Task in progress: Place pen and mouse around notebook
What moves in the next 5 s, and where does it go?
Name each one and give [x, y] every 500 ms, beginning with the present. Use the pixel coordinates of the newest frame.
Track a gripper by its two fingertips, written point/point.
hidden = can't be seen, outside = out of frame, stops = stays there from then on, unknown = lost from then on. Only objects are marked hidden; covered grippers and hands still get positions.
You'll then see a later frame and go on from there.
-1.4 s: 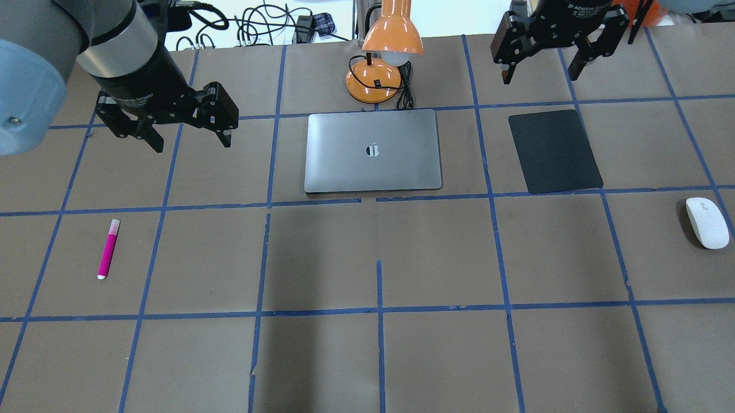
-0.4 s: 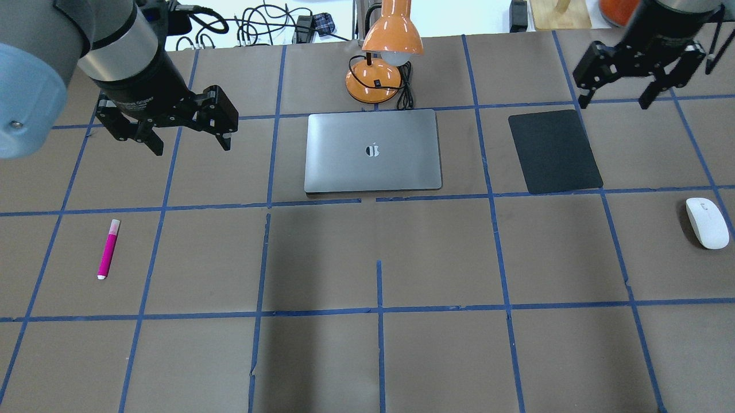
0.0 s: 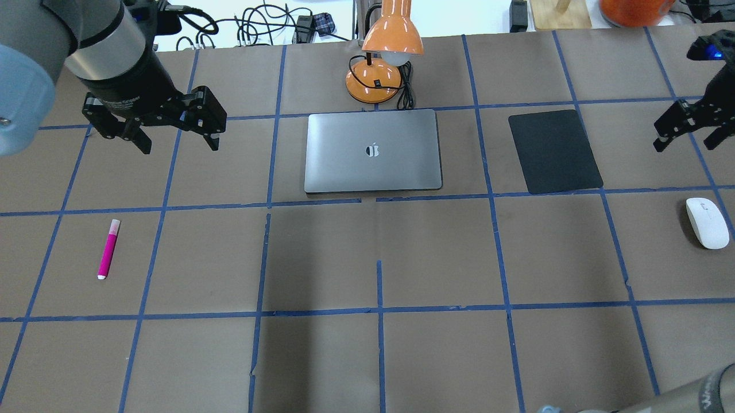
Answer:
pink pen: [108, 249] [108, 249] [108, 249] [108, 249] [108, 249] [108, 249] [117, 248] [139, 249] [153, 252] [166, 252] [184, 249]
white computer mouse: [707, 223] [707, 223] [707, 223] [707, 223] [713, 216] [720, 209] [656, 151] [572, 128] [549, 136] [543, 141] [542, 142]
robot's left gripper: [153, 150]/[214, 146] [78, 175]/[134, 173] [71, 214]/[114, 215] [86, 241]/[121, 241] [100, 247]/[121, 246] [109, 248]/[115, 248] [114, 247]/[121, 247] [138, 248]/[146, 246] [151, 253]/[159, 251] [163, 255]/[171, 253] [181, 250]/[188, 247]
robot's right gripper: [658, 146]/[706, 144] [699, 191]/outside [692, 210]/[733, 207] [689, 227]/[733, 226] [693, 227]/[733, 226] [701, 215]/[733, 214] [647, 154]/[677, 151] [548, 130]/[574, 129] [536, 140]/[562, 139] [532, 139]/[571, 137] [547, 110]/[590, 108]

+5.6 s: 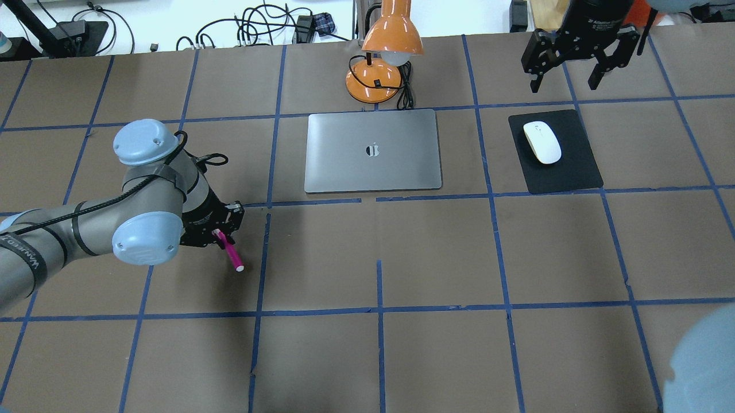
pink pen: [226, 244] [310, 234] [344, 243] [370, 254] [381, 259] stops
robot's left gripper: [224, 246]/[231, 242] [302, 234]/[307, 228] [364, 252]/[367, 245] [379, 261]/[380, 253] [357, 267]/[375, 233] [281, 228]/[324, 213] [189, 180]/[243, 179] [171, 163]/[233, 156] [171, 165]/[233, 158] [172, 172]/[234, 164] [173, 174]/[235, 166]
robot's right gripper: [535, 90]/[588, 88] [496, 98]/[554, 96] [508, 97]/[566, 95] [516, 94]/[575, 91] [516, 92]/[575, 90] [513, 92]/[573, 91] [510, 105]/[570, 105] [509, 110]/[568, 111] [509, 104]/[568, 105] stops

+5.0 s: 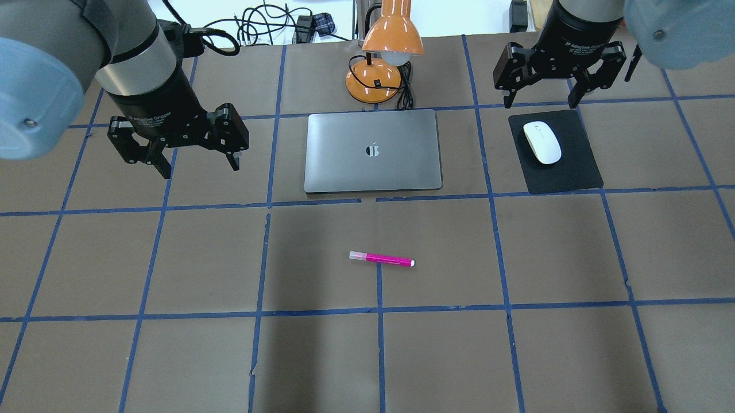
robot's left gripper: [173, 174]/[235, 166] [173, 174]/[235, 166] [173, 175]/[235, 167] [174, 176]/[236, 168] [174, 176]/[236, 168] [175, 181]/[237, 174] [176, 185]/[238, 177] [178, 190]/[239, 183] [178, 196]/[240, 189] stops

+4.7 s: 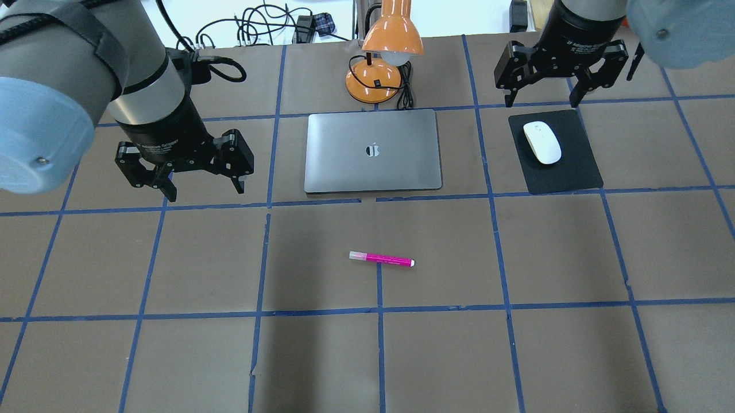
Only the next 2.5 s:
robot's left gripper: [178, 197]/[240, 189] [178, 196]/[240, 189] [179, 197]/[240, 188] [191, 205]/[250, 186] [194, 204]/[253, 183] [182, 188]/[243, 180]

